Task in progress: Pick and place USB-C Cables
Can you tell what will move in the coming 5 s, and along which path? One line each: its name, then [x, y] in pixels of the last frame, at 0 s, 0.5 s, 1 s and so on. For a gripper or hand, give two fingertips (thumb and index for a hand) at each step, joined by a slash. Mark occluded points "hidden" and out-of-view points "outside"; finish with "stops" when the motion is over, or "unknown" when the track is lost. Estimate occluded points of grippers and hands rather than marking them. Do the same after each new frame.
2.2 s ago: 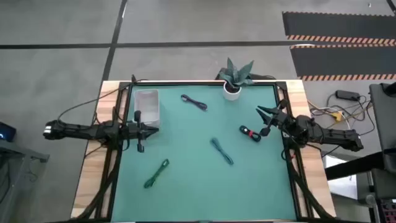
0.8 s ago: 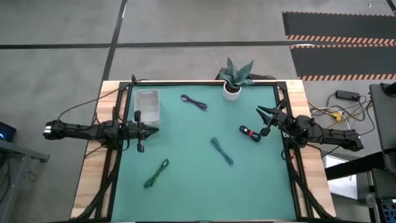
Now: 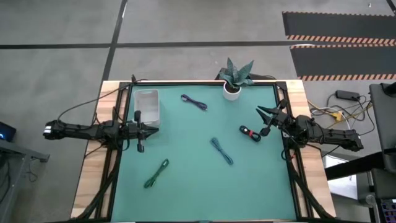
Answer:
robot's left gripper: [159, 130]/[159, 130] [159, 130]/[159, 130] [159, 130]/[159, 130] [156, 126]/[156, 126] [155, 125]/[155, 125] [158, 122]/[158, 122] [158, 116]/[158, 116] [156, 113]/[156, 113] [150, 108]/[150, 108] [149, 107]/[149, 107] [141, 101]/[142, 102]
robot's right gripper: [254, 111]/[254, 109] [254, 111]/[254, 109] [254, 111]/[254, 109] [256, 107]/[257, 105] [256, 107]/[257, 106] [252, 104]/[252, 103] [231, 94]/[232, 92] [214, 86]/[215, 84] [196, 82]/[197, 80] [185, 84]/[186, 82] [188, 92]/[188, 90]

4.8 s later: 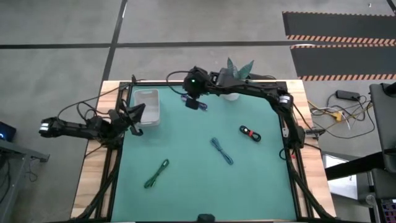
purple bundled cable: [194, 103] [194, 103] [194, 103] [194, 103] [194, 103] [194, 103] [194, 103] [194, 103] [188, 101] [174, 80] [162, 65]
robot's left gripper: [146, 105]/[146, 105] [136, 98]/[136, 98] stops
robot's right gripper: [187, 90]/[188, 89] [188, 91]/[188, 89] [188, 99]/[190, 92] [190, 102]/[193, 94] [187, 98]/[189, 91] [187, 101]/[188, 94] [196, 107]/[197, 100] [196, 106]/[197, 103] [192, 102]/[192, 102] [176, 75]/[177, 75] [164, 70]/[164, 69]

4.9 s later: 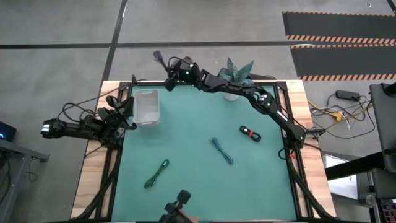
purple bundled cable: [163, 64] [158, 69] [152, 77] [150, 84] [148, 91] [145, 98] [146, 102] [147, 108] stops
human hand: outside outside outside outside outside outside [174, 222]/[170, 221] [164, 221]/[160, 216] [158, 217]/[156, 210] [160, 213]/[158, 205] [160, 214]/[158, 206]
robot's right gripper: [166, 68]/[166, 68] [159, 73]/[160, 73] [155, 84]/[155, 84] [151, 91]/[151, 91] [149, 98]/[149, 98] [147, 99]/[148, 98] [150, 100]/[150, 99] [147, 106]/[147, 105] [149, 106]/[149, 106] [151, 103]/[151, 102] [151, 102]/[150, 102]

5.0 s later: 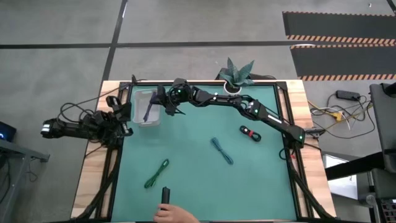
purple bundled cable: [149, 107] [147, 103] [144, 98] [146, 104] [149, 109] stops
robot's left gripper: [132, 103]/[132, 103] [132, 103]/[132, 103] [132, 103]/[132, 103] [132, 103]/[132, 103] [132, 103]/[132, 103] [134, 104]/[134, 104] [147, 106]/[147, 106] [161, 108]/[161, 108] [166, 114]/[166, 114] [169, 139]/[169, 139] [171, 163]/[171, 163]
robot's right gripper: [151, 102]/[150, 102] [147, 101]/[146, 100] [147, 101]/[147, 100] [147, 101]/[148, 100] [147, 102]/[148, 99] [151, 101]/[151, 99] [167, 108]/[167, 108] [179, 107]/[179, 107] [198, 108]/[198, 108] [209, 95]/[209, 95] [218, 103]/[218, 103]

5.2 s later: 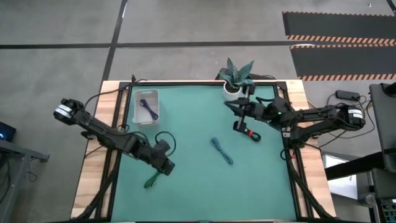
green bundled cable: [157, 174] [157, 174] [157, 174] [157, 174] [157, 174] [157, 174] [157, 174] [157, 173] [158, 165] [162, 148] [158, 125]
robot's left gripper: [171, 168]/[171, 168] [158, 182]/[158, 182] [154, 177]/[154, 177] [154, 175]/[158, 178] [154, 174]/[159, 178] [154, 174]/[159, 178] [155, 175]/[160, 178] [157, 177]/[158, 177] [159, 170]/[159, 171] [165, 149]/[165, 150] [157, 123]/[158, 123]
robot's right gripper: [225, 103]/[225, 103] [234, 102]/[234, 102] stops

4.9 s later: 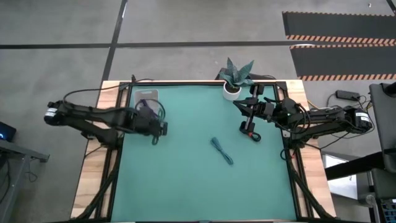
green bundled cable: [158, 127] [154, 118] [150, 108] [146, 101] [144, 101] stops
robot's left gripper: [159, 128]/[159, 128] [149, 111]/[149, 111] [144, 103]/[145, 103] [144, 102]/[145, 102] [142, 102]/[143, 102] [139, 107]/[140, 107] [140, 106]/[141, 106] stops

